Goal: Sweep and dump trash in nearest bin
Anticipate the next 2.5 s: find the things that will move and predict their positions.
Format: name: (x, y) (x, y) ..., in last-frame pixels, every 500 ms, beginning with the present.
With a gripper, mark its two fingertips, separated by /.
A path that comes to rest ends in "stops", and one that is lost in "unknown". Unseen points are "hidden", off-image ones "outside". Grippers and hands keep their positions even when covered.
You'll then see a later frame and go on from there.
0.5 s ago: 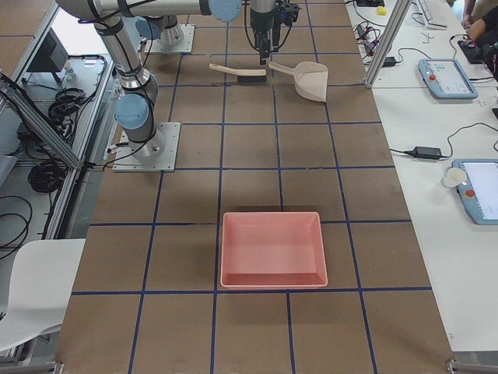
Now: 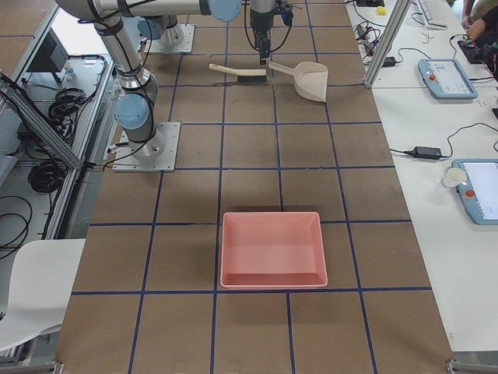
robot's left gripper: (266, 17)/(265, 27) outside outside stops

